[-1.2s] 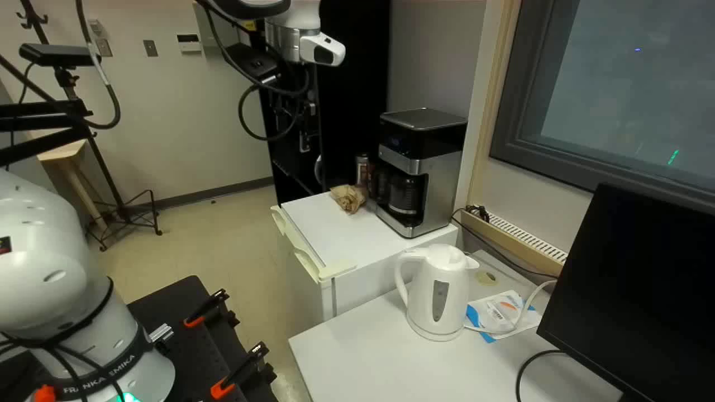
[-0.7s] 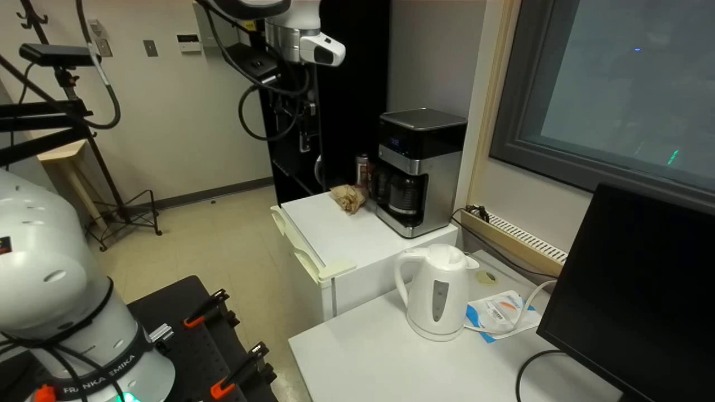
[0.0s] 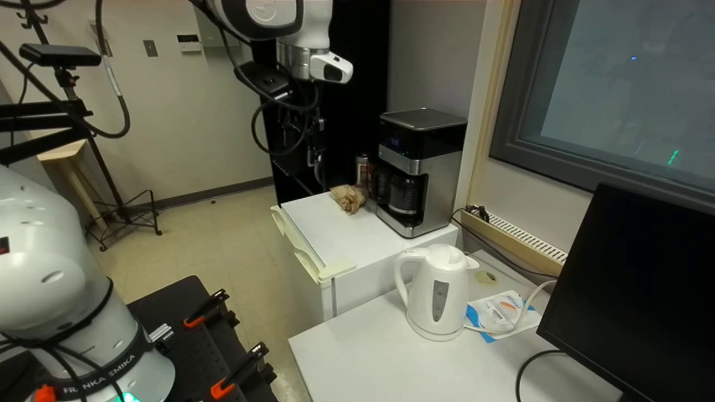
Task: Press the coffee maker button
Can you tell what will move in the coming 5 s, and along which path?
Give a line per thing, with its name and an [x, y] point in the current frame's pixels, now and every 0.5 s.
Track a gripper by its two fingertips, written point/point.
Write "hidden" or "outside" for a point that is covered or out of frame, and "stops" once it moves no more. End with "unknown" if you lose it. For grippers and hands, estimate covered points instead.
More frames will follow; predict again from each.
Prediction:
gripper: [313, 165]/[292, 148] [337, 194]/[311, 185] [355, 205]/[337, 207] [376, 189]/[375, 190] [386, 174]/[386, 174] [393, 166]/[393, 166] [396, 163]/[396, 164] [401, 165]/[401, 165] stops

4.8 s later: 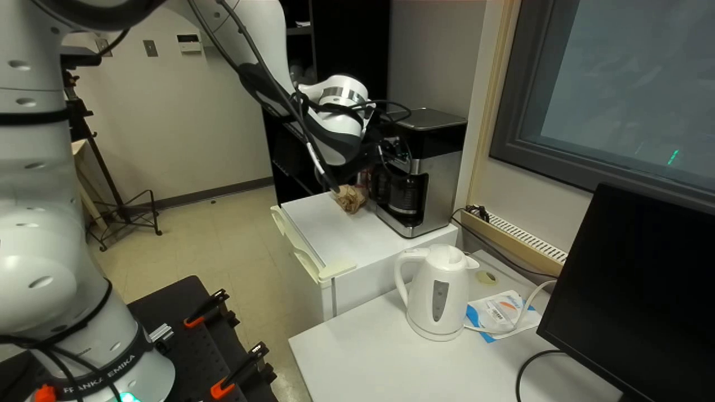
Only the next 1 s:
gripper: [403, 161]/[403, 162] [400, 161]/[400, 161] [378, 170]/[378, 170]

